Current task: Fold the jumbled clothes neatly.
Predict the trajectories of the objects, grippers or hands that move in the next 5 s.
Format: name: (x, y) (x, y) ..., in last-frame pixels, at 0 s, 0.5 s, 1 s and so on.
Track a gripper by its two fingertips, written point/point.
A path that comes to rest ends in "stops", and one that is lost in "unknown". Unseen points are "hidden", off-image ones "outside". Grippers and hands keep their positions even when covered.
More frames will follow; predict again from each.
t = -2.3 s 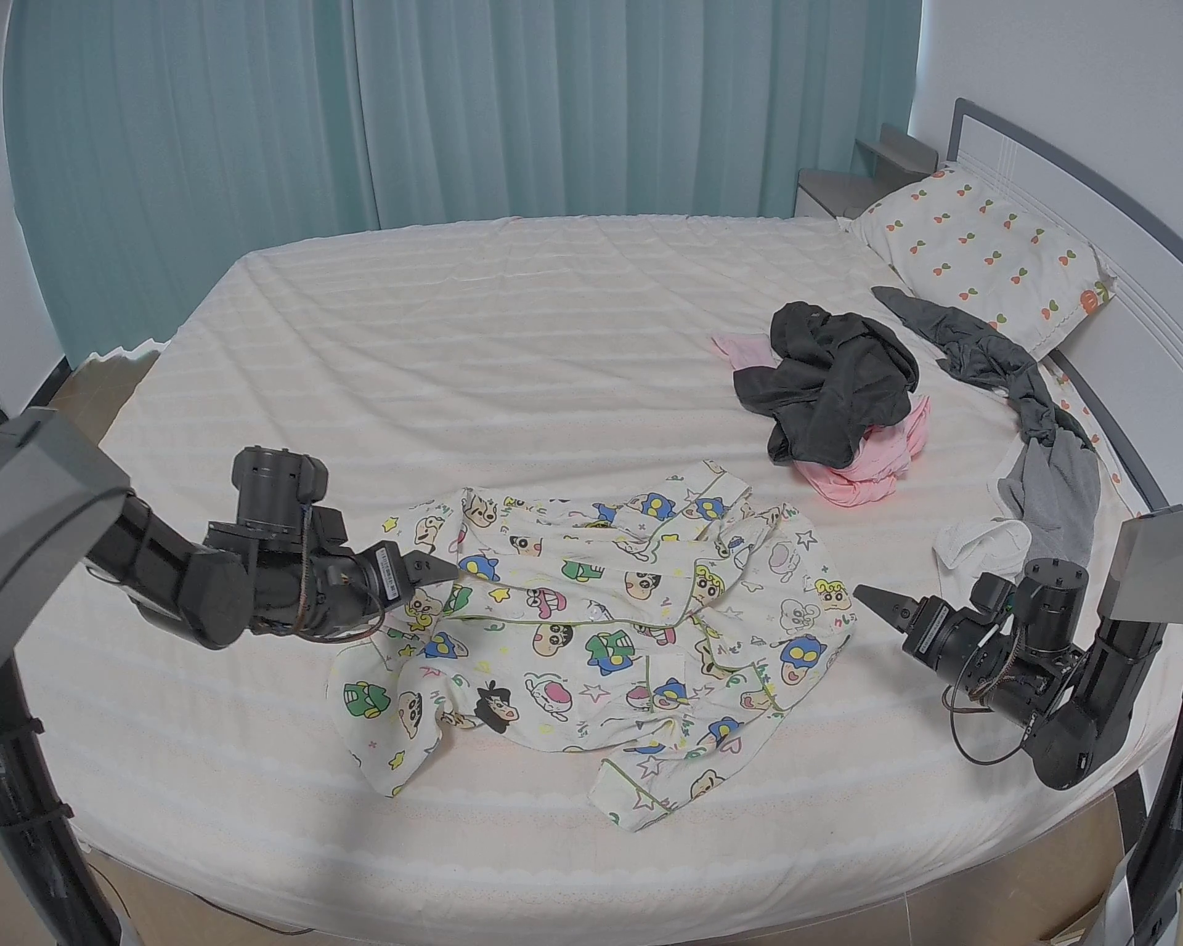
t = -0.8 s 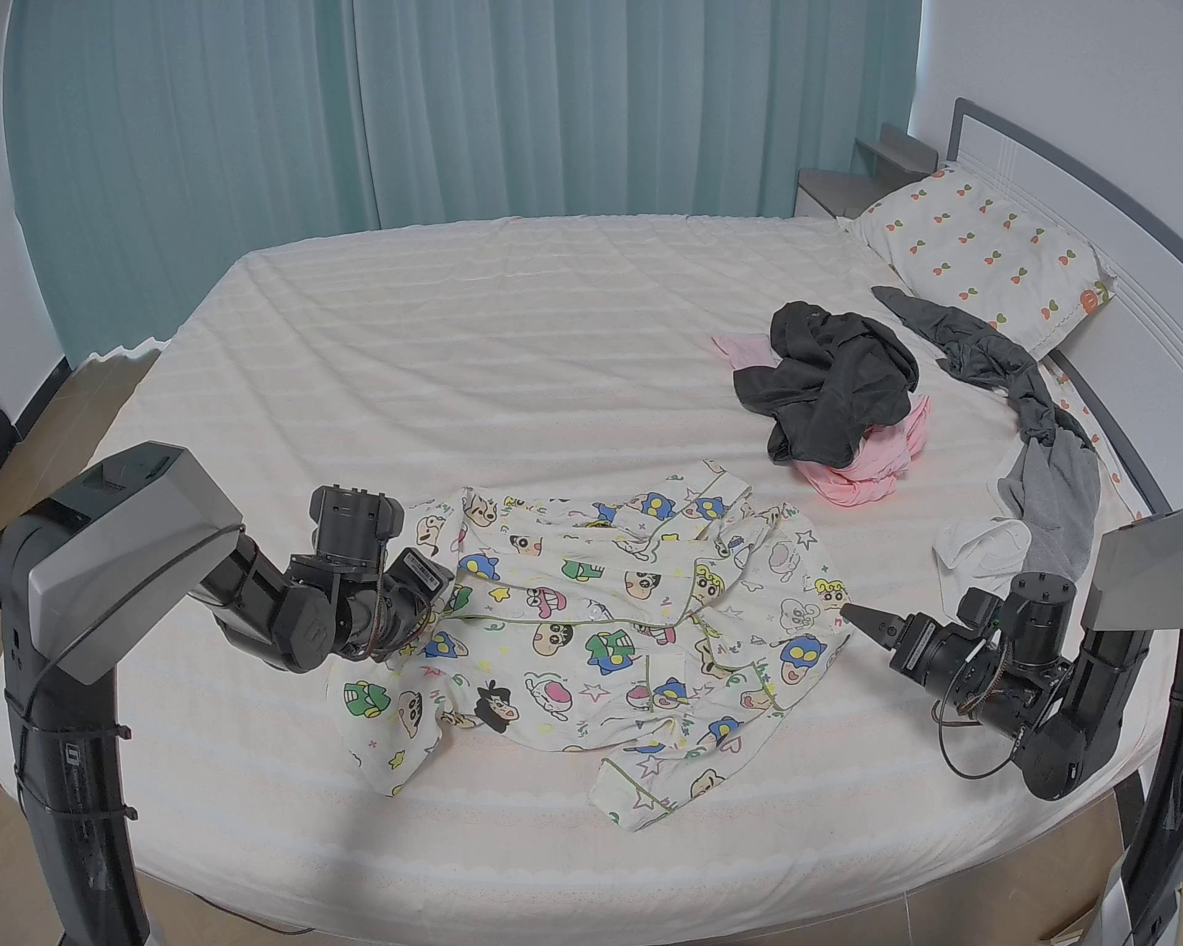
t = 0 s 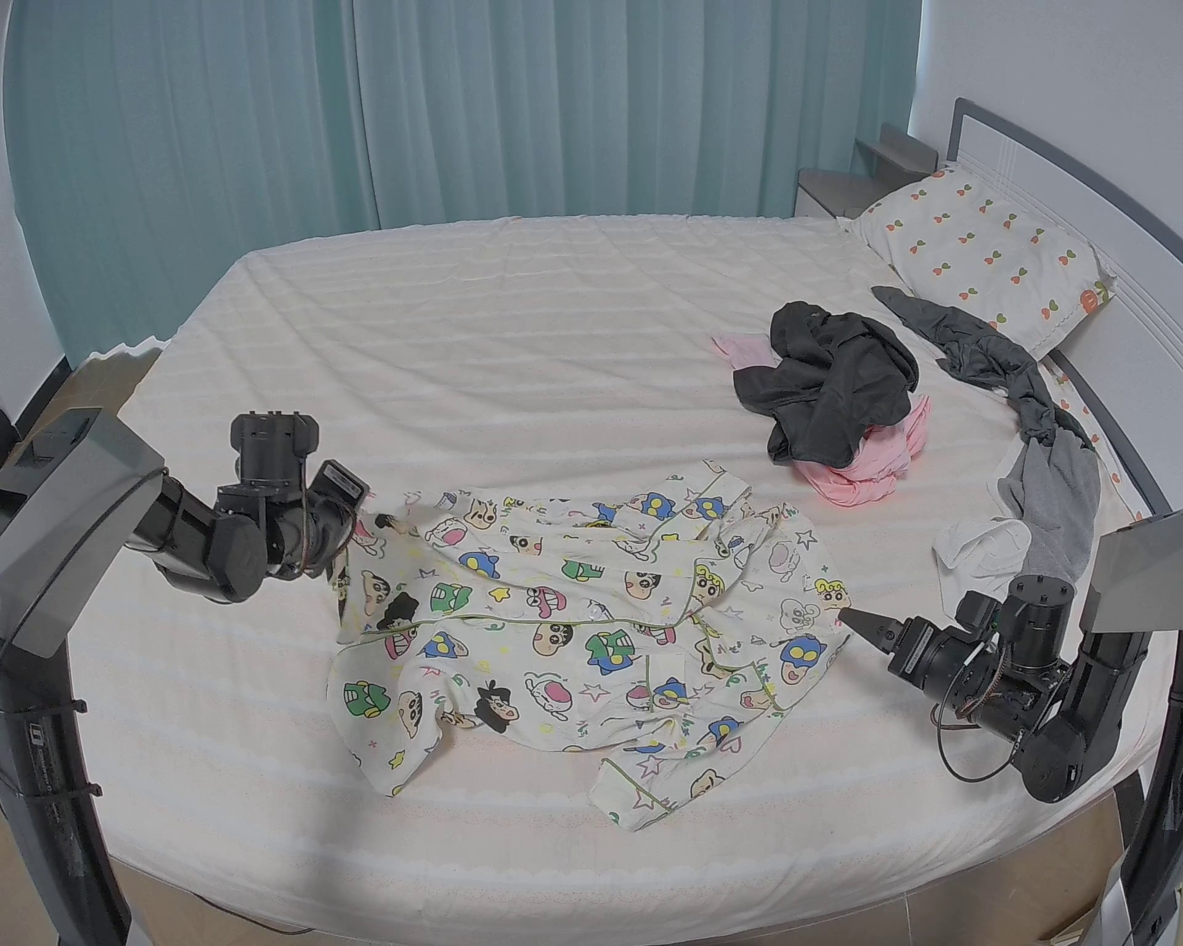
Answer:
robot's left gripper: (353, 513)/(354, 510) (305, 475)/(306, 472) (275, 497)/(309, 432) (293, 614)/(346, 558) (341, 825)/(426, 844) (341, 787)/(435, 806) (337, 766)/(431, 779) (358, 759)/(362, 760) (278, 756)/(282, 758) (279, 778)/(283, 780) (371, 776)/(374, 775)
robot's right gripper: (843, 614)/(890, 644) (842, 615)/(888, 645) (841, 616)/(888, 646) (842, 615)/(888, 645) (843, 615)/(889, 645) (842, 616)/(888, 646) (841, 617)/(887, 647) (841, 617)/(887, 646) (838, 621)/(885, 651) (812, 706)/(861, 715) (734, 789)/(795, 778)

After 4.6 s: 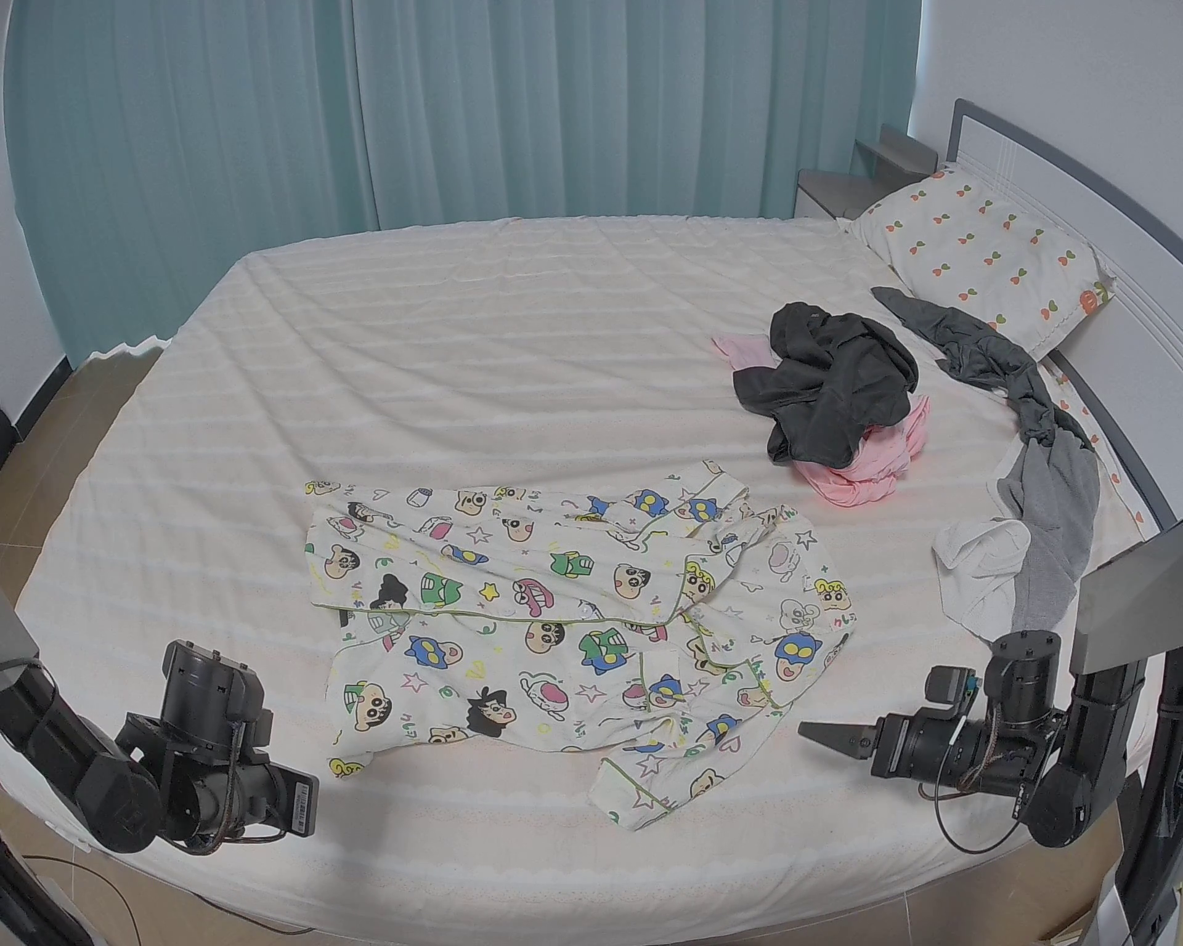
white cartoon-print pajama shirt: (582, 619) (582, 619) (582, 613) (582, 576) (600, 564) (617, 566) (632, 569) (648, 572) (653, 577) stops
robot's left gripper: (290, 779)/(294, 781) (386, 760)/(389, 758) (392, 772)/(395, 770) (395, 776)/(398, 774) (375, 750)/(377, 747) (370, 752)/(372, 749) (372, 757)/(374, 755) (372, 760)/(375, 757) stops
robot's right gripper: (803, 726)/(853, 730) (706, 802)/(772, 789) (647, 818)/(726, 810) (644, 808)/(722, 800) (647, 753)/(724, 753) (686, 738)/(764, 745) (747, 731)/(754, 731) (799, 729)/(802, 728) (848, 765)/(852, 764) (871, 784)/(875, 782) (836, 800)/(914, 757)

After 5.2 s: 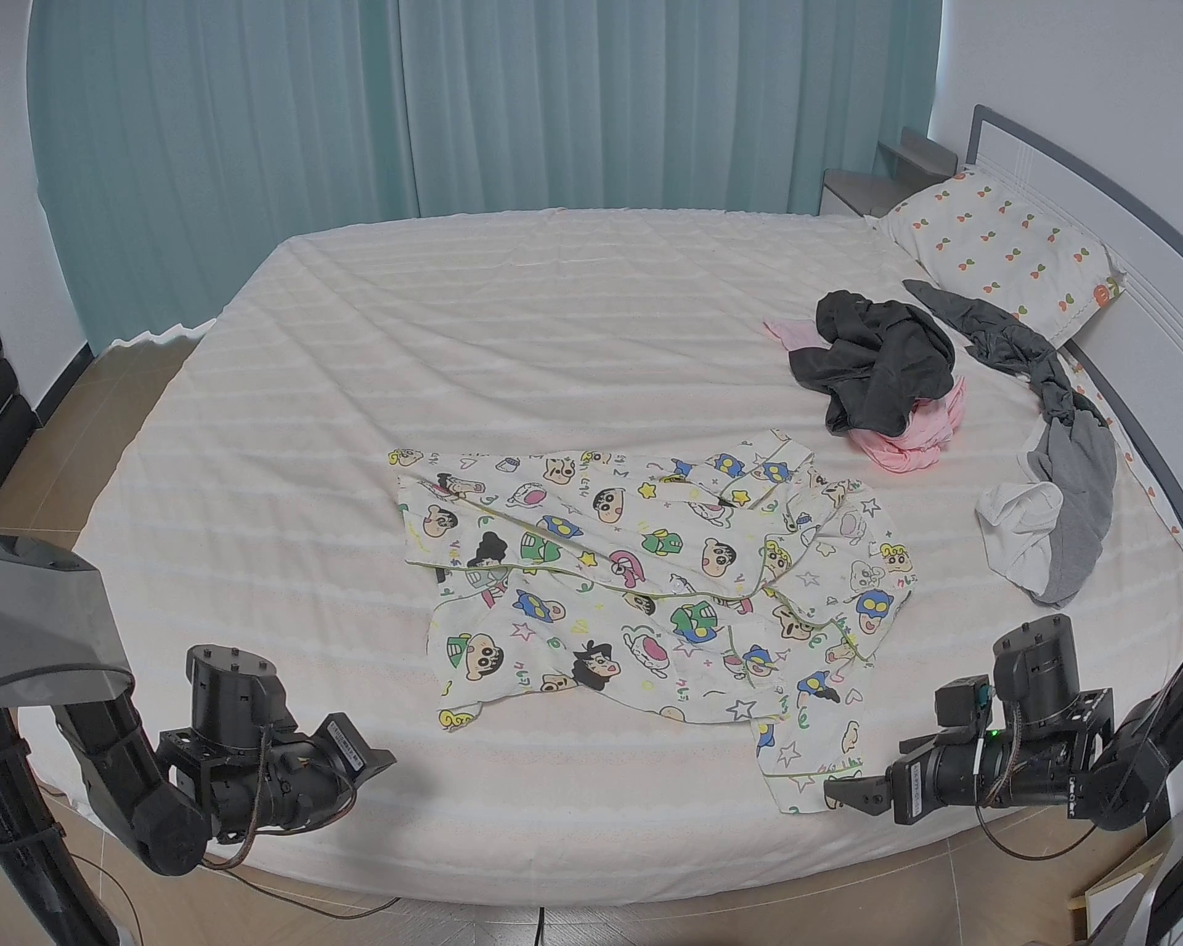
robot's left gripper: (390, 761)/(392, 758) (423, 718)/(436, 704) (424, 698)/(472, 634) (398, 654)/(454, 604) (420, 654)/(477, 605) (428, 632)/(430, 630) (393, 591)/(396, 588) (380, 549)/(383, 547) (362, 565)/(419, 515) (371, 689)/(449, 673) (404, 689)/(498, 691)
robot's right gripper: (827, 783)/(901, 747) (824, 757)/(895, 727) (821, 762)/(893, 728) (816, 770)/(888, 734) (814, 773)/(887, 738) (813, 776)/(886, 739) (812, 778)/(885, 741) (814, 776)/(887, 739) stops

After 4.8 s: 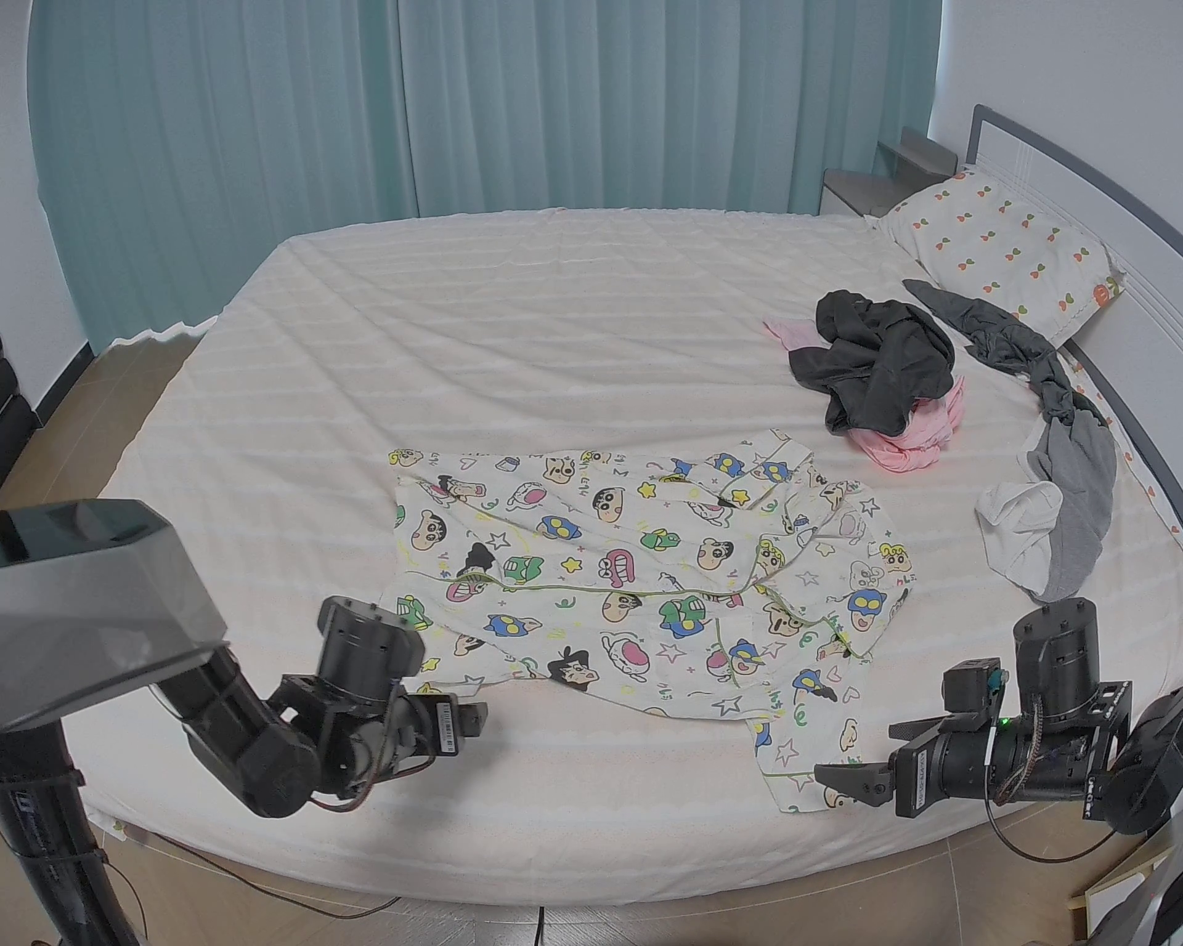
white cartoon-print pajama shirt: (643, 584) (643, 584) (643, 584) (643, 584) (641, 587) (638, 591) (630, 601) stops
robot's left gripper: (384, 708)/(477, 709) (409, 691)/(502, 698) (398, 683)/(489, 692) (428, 690)/(436, 692) (403, 678)/(407, 679) (354, 690)/(358, 692) (336, 739)/(342, 742) (308, 741)/(388, 761) (343, 632)/(407, 590) (346, 643)/(409, 606) (376, 638)/(379, 636)
robot's right gripper: (818, 769)/(891, 732) (819, 767)/(892, 730) (819, 767)/(892, 730) (819, 767)/(892, 730) (824, 761)/(896, 724) (827, 756)/(899, 721) (834, 748)/(906, 716) (861, 703)/(925, 688) (862, 699)/(925, 687) (856, 709)/(919, 693) (855, 709)/(919, 693)

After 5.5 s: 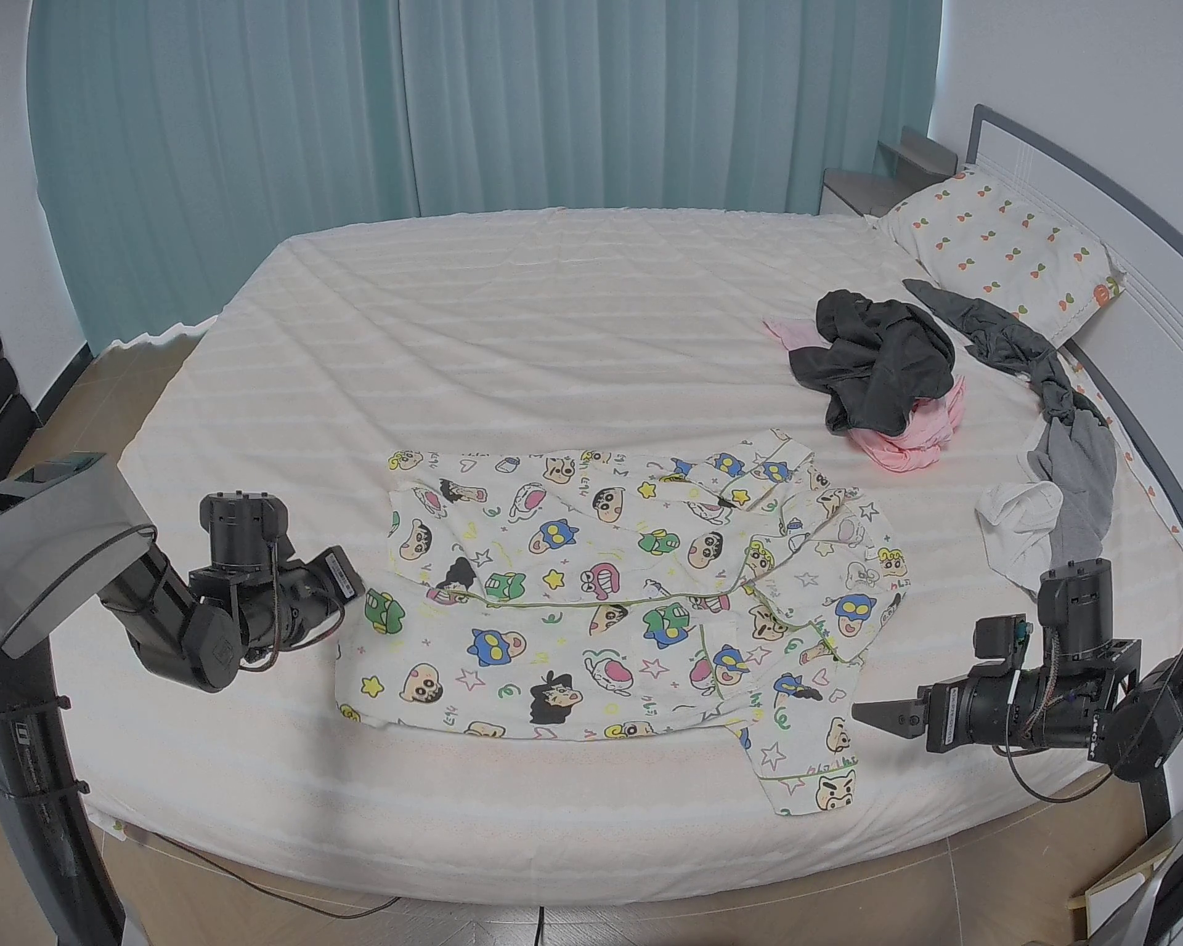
robot's left gripper: (354, 582)/(357, 581) (334, 555)/(337, 553) (354, 547)/(369, 536) (323, 588)/(386, 551) (303, 726)/(381, 750) (321, 708)/(409, 720) (337, 726)/(424, 734) (348, 713)/(415, 718) (355, 708)/(359, 708) (342, 709)/(346, 709) (328, 699)/(411, 710)

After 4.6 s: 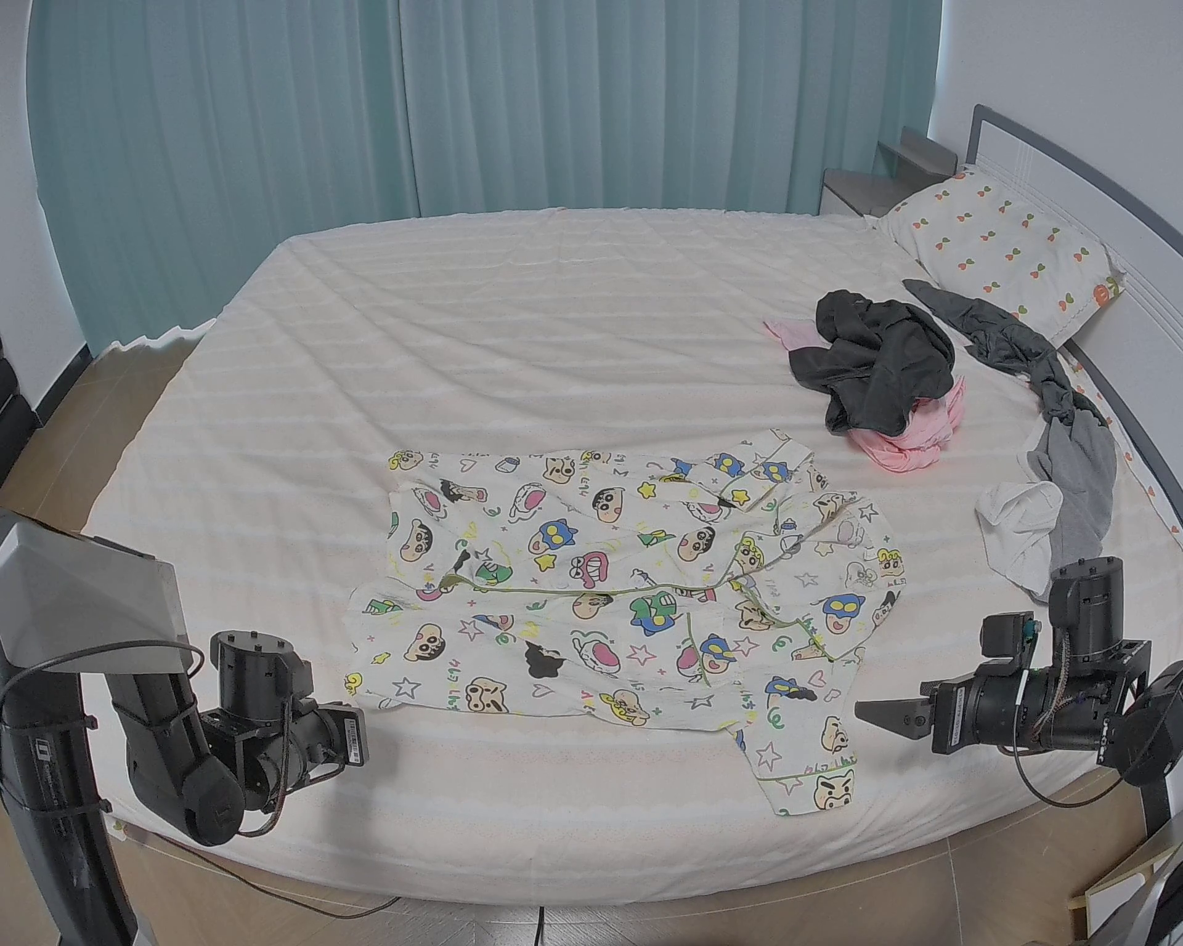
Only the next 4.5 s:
white cartoon-print pajama shirt: (627, 597) (627, 597) (627, 597) (625, 597) (623, 599) (619, 602) (619, 602) (620, 620) (622, 661) (623, 691)
robot's left gripper: (341, 709)/(347, 710) (332, 699)/(415, 710) (376, 708)/(379, 709) (351, 700)/(355, 701) (344, 714)/(347, 715) (334, 741)/(337, 742) (305, 750)/(382, 759) (346, 706)/(410, 665) (346, 680)/(408, 637) (348, 674)/(408, 627)
robot's right gripper: (858, 707)/(922, 689) (858, 707)/(922, 689) (858, 708)/(922, 690) (858, 710)/(922, 690) (859, 709)/(922, 689) (859, 708)/(923, 688) (868, 696)/(931, 679) (874, 686)/(937, 670) (868, 669)/(930, 662) (819, 558)/(871, 605)

